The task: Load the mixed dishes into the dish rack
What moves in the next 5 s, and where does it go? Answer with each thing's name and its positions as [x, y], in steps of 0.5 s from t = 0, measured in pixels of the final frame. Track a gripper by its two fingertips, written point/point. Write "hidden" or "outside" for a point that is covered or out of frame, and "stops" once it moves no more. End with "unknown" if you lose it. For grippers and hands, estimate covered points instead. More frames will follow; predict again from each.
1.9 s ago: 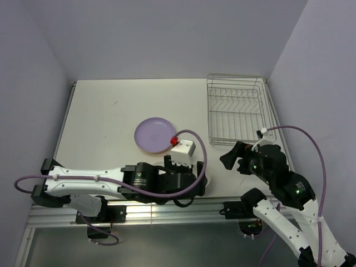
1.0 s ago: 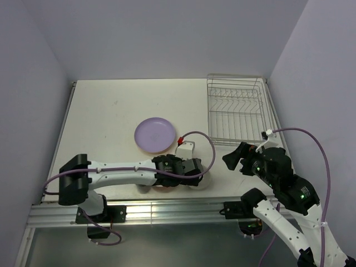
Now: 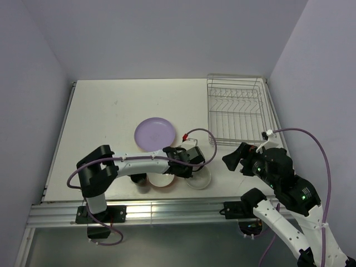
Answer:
beige bowl: [198, 177] [197, 158] [197, 159] [200, 159] [202, 159] [203, 159] [211, 146] [216, 137] [221, 132] [226, 129] [233, 127]
robot's left gripper: [186, 173]/[187, 174] [187, 153]/[188, 153] [189, 156]/[190, 156] [194, 157]/[195, 157] [195, 155]/[196, 156] [197, 155]/[197, 155] [206, 145]/[207, 145] [217, 131]/[225, 132] [212, 125]/[223, 126] [209, 119]/[220, 119] [197, 113]/[208, 111]
robot's right gripper: [223, 157]/[240, 160] [210, 163]/[223, 163] [212, 165]/[221, 159] [207, 163]/[216, 158] [205, 162]/[213, 158] [204, 160]/[210, 158] [210, 149]/[220, 150] [215, 136]/[226, 139] [218, 131]/[229, 135] [227, 127]/[238, 132] [232, 126]/[244, 132]

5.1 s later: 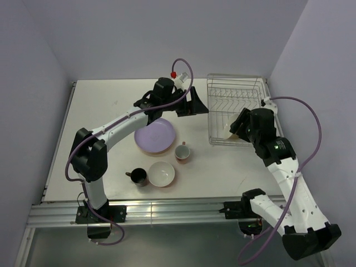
beige bowl: [234, 127] [240, 119] [244, 118] [245, 124] [244, 127] [239, 129] [235, 130] [231, 131] [232, 132] [234, 131] [241, 131]
robot's left gripper: [196, 114]/[208, 111] [193, 115]/[206, 113] [189, 117]/[201, 115] [188, 119]/[200, 117] [186, 116]/[198, 116] [185, 119]/[197, 119] [183, 121]/[195, 120] [178, 123]/[191, 121] [174, 125]/[188, 124] stops
robot's right gripper: [233, 125]/[245, 131] [238, 113]/[251, 118] [244, 115]/[257, 118] [246, 122]/[258, 122] [243, 127]/[253, 125] [231, 128]/[244, 126] [226, 129]/[241, 127] [219, 128]/[235, 128] [220, 128]/[233, 129] [223, 136]/[223, 136] [233, 134]/[233, 134]

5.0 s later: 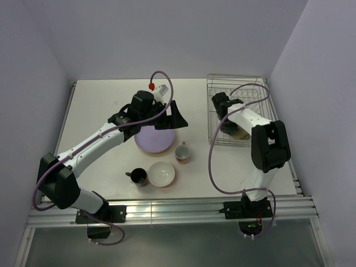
beige bowl: [240, 131] [245, 130] [246, 129] [248, 127] stops
robot's left gripper: [173, 125]/[187, 124] [172, 127]/[186, 127] [167, 127]/[182, 126] [160, 135]/[175, 133] [160, 137]/[175, 135] [161, 138]/[175, 135] [161, 138]/[175, 136] [157, 139]/[172, 136] [146, 149]/[161, 145] [137, 162]/[152, 157] [141, 164]/[154, 161]
robot's right gripper: [233, 135]/[233, 135] [237, 130]/[237, 130] [230, 125]/[230, 125] [217, 127]/[217, 127] [212, 133]/[212, 133] [210, 133]/[210, 133] [209, 134]/[209, 134] [210, 137]/[210, 137] [207, 139]/[219, 140] [208, 142]/[220, 143] [210, 145]/[223, 145]

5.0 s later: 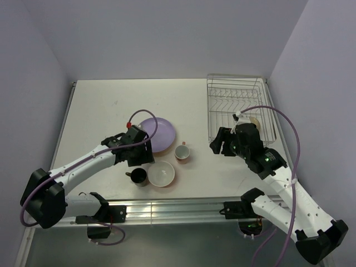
orange bowl with white interior: [161, 174] [161, 174] [167, 171] [169, 168] [172, 161] [178, 152] [185, 149] [190, 148] [194, 148] [197, 145] [208, 131]
robot's left gripper: [141, 164]/[154, 161] [145, 165]/[156, 164] [153, 170]/[157, 170] [157, 167]/[158, 167] [160, 161]/[161, 161] [167, 151]/[167, 151] [175, 148]/[175, 148] [180, 147]/[181, 147] [182, 144]/[192, 144] [177, 142]/[195, 143] [164, 134]/[183, 133]
robot's right gripper: [211, 145]/[223, 145] [211, 145]/[223, 146] [211, 145]/[223, 146] [210, 146]/[222, 146] [198, 151]/[211, 151] [191, 153]/[199, 152] [189, 154]/[196, 153] [190, 151]/[195, 151] [194, 150]/[201, 149] [197, 147]/[205, 146] [206, 133]/[217, 135]

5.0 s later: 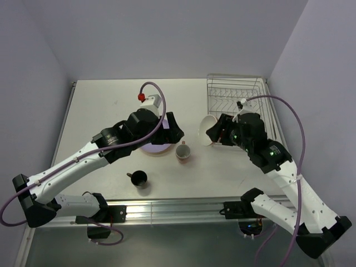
beige bowl: hidden hidden hidden [249, 126] [247, 127] [244, 129] [242, 131] [242, 131] hidden hidden hidden
orange bowl with white interior: [209, 130] [223, 116] [225, 119] [226, 123] [226, 125] [223, 127] [220, 127] [213, 128] stops
pink mug: [183, 152] [183, 152] [183, 152] [183, 152] [183, 152] [183, 152] [183, 152] [183, 152] [183, 152] [183, 152] [182, 144]
robot's left gripper: [164, 134]/[183, 133] [161, 143]/[180, 143] [159, 145]/[177, 144] [158, 146]/[176, 145] [159, 146]/[177, 146] [159, 146]/[177, 146] [160, 148]/[177, 147] [160, 150]/[178, 149] [166, 152]/[178, 152] [176, 152]/[176, 152] [174, 146]/[175, 146]
robot's right gripper: [207, 131]/[218, 133] [220, 110]/[233, 112] [225, 116]/[236, 115] [224, 122]/[234, 119] [223, 123]/[233, 120] [218, 126]/[232, 122] [211, 124]/[228, 122] [211, 125]/[229, 125] [214, 123]/[233, 125] [216, 128]/[235, 130] [203, 140]/[219, 141]

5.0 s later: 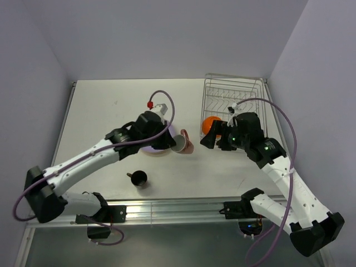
pink mug: [182, 143] [185, 138] [187, 138] [190, 139] [192, 141] [194, 142] [194, 141] [195, 141] [195, 141] [201, 133] [221, 118]
robot's left gripper: [175, 143]/[175, 143] [175, 139]/[175, 139] [178, 137]/[178, 137] [182, 137]/[182, 137] [183, 140]/[183, 140] [185, 140]/[185, 140] [187, 140]/[187, 140] [188, 140]/[188, 140] [181, 138]/[187, 138] [158, 136]/[170, 132] [148, 141]/[164, 137]
robot's right gripper: [201, 141]/[216, 143] [198, 145]/[203, 147] [202, 144]/[200, 145] [207, 146]/[201, 145] [210, 148]/[202, 146] [206, 147]/[199, 145] [203, 143]/[198, 141] [202, 142]/[198, 140] [201, 143]/[198, 141] [206, 129]/[207, 129] [224, 116]/[235, 121]

